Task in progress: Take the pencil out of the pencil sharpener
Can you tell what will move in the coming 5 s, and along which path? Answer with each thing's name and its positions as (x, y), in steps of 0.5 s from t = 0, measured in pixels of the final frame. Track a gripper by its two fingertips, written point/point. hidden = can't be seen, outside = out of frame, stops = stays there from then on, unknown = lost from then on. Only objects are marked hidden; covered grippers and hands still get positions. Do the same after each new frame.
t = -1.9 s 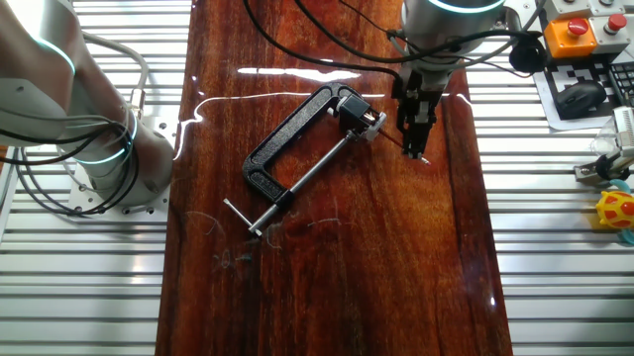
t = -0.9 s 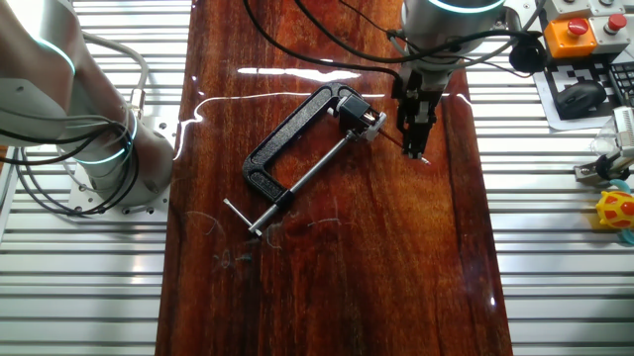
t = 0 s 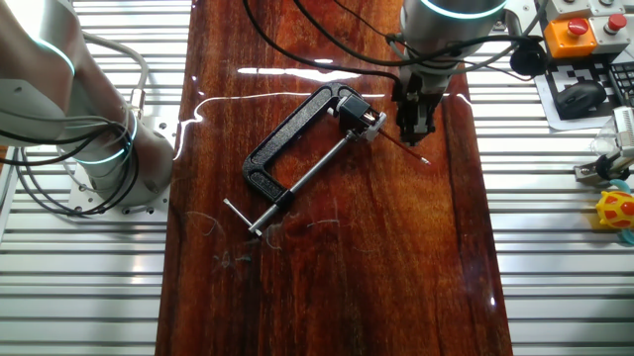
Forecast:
gripper: (403, 117)/(405, 143) (403, 128)/(404, 133) (403, 128)/(404, 133) (403, 128)/(404, 133) (403, 128)/(404, 133) (403, 128)/(404, 133) (412, 129)/(412, 129) (411, 129)/(411, 129) (412, 128)/(412, 128) (412, 129)/(412, 129) (412, 123)/(412, 123)

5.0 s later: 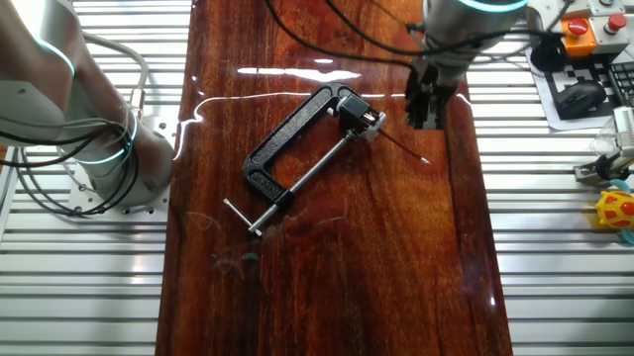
gripper: (412, 123)/(412, 123) (420, 107)/(420, 107) (423, 99)/(421, 108) (423, 99)/(422, 108) (423, 99)/(422, 109) (423, 99)/(421, 109) (423, 99)/(422, 109) (421, 98)/(424, 107) (419, 97)/(426, 106) (421, 101)/(424, 102) (422, 102)/(422, 102)

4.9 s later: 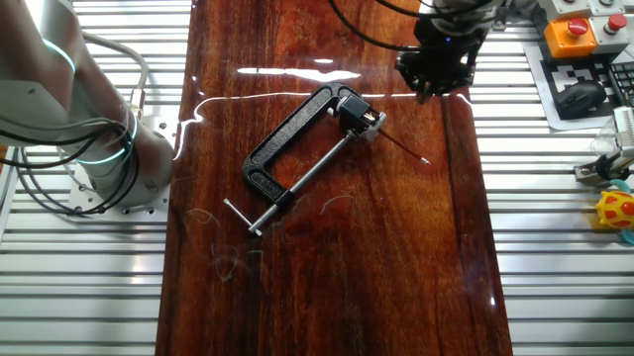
gripper: (422, 102)/(422, 102) (422, 102)/(422, 102) (422, 102)/(422, 102) (422, 102)/(422, 102) (415, 102)/(427, 104) (414, 105)/(425, 103) (415, 107)/(425, 103) (414, 107)/(424, 103) (414, 107)/(425, 104) (409, 111)/(429, 104) (413, 128)/(431, 119)

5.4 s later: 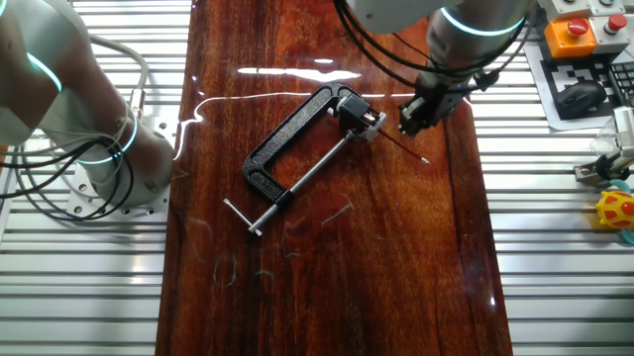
gripper: (413, 135)/(430, 125) (413, 135)/(430, 125) (402, 140)/(416, 127) (397, 141)/(411, 126) (402, 147)/(415, 133) (404, 150)/(416, 136) (402, 151)/(414, 137) (402, 150)/(414, 136) (400, 154)/(411, 140) (399, 157)/(411, 143) (404, 151)/(406, 149)

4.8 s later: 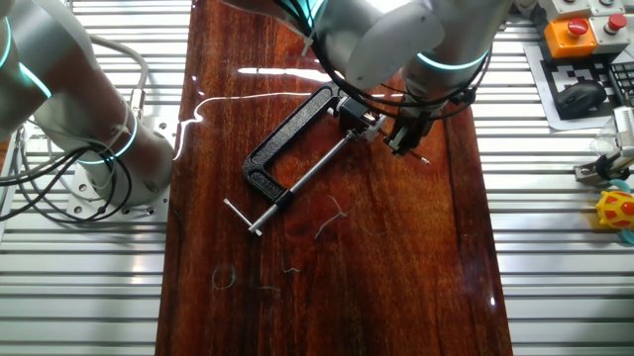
red pencil: (390, 138) (390, 139) (397, 144) (404, 150) (414, 156) (422, 161) (425, 165) (420, 170) (408, 174) (401, 177) (397, 180)
gripper: (402, 153)/(407, 147) (406, 153)/(407, 151) (413, 158)/(414, 156) (422, 165)/(424, 163) (431, 169)/(433, 167) (436, 173)/(437, 171) (439, 179)/(440, 177) (431, 184)/(432, 182) (420, 187)/(421, 185) (414, 189)/(415, 187) (412, 192)/(419, 182)

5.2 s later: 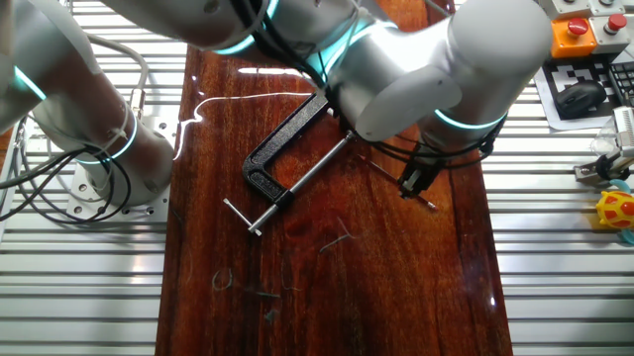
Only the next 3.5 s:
gripper: (412, 191)/(420, 181) (409, 175)/(419, 168) (413, 169)/(415, 169) (415, 168)/(415, 168) (413, 160)/(413, 160) (405, 141)/(405, 141) (400, 132)/(400, 132) (380, 127)/(380, 127)

